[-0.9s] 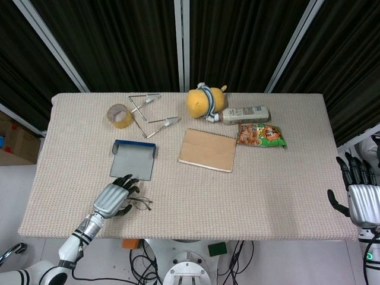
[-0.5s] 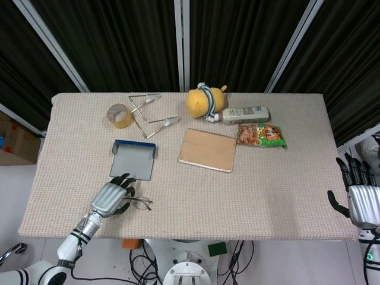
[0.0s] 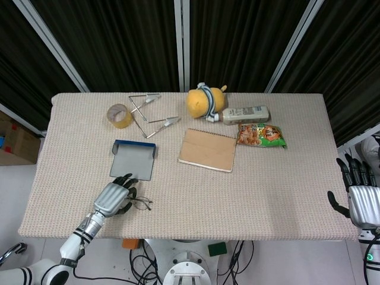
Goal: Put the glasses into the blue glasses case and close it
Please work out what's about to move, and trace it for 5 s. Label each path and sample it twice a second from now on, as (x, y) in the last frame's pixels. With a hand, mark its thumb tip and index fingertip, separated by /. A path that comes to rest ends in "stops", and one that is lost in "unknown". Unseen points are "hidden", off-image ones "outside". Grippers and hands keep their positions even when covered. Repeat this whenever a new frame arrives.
wire-rimmed glasses: (137, 202) (135, 203) (134, 194) (130, 164) (133, 157) (136, 153) stops
left robot hand: (131, 203)/(134, 198) (133, 198)/(134, 195) (131, 190)/(132, 188) (126, 159)/(128, 156) (131, 152)/(133, 148) (134, 148)/(136, 144) (133, 149)/(136, 143) (130, 158)/(134, 148) (128, 172)/(134, 157) (128, 180)/(135, 164) (129, 180)/(135, 166)

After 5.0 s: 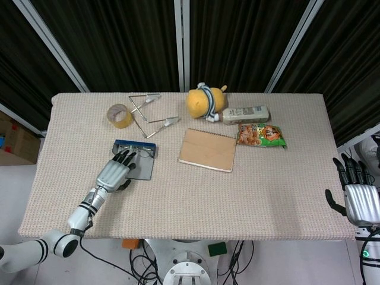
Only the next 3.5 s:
wire-rimmed glasses: (138, 151) (138, 151) (137, 157) (137, 164) (139, 164) hidden hidden hidden
blue glasses case: (134, 160) (134, 159) (132, 159) (135, 163) (139, 162) (142, 160) stops
left robot hand: (129, 180)/(135, 166) (129, 177)/(135, 164) (129, 171)/(133, 163) (127, 171)/(131, 164) (131, 167)/(137, 151) (136, 164)/(148, 139) (137, 166)/(153, 136) (138, 167)/(153, 135)

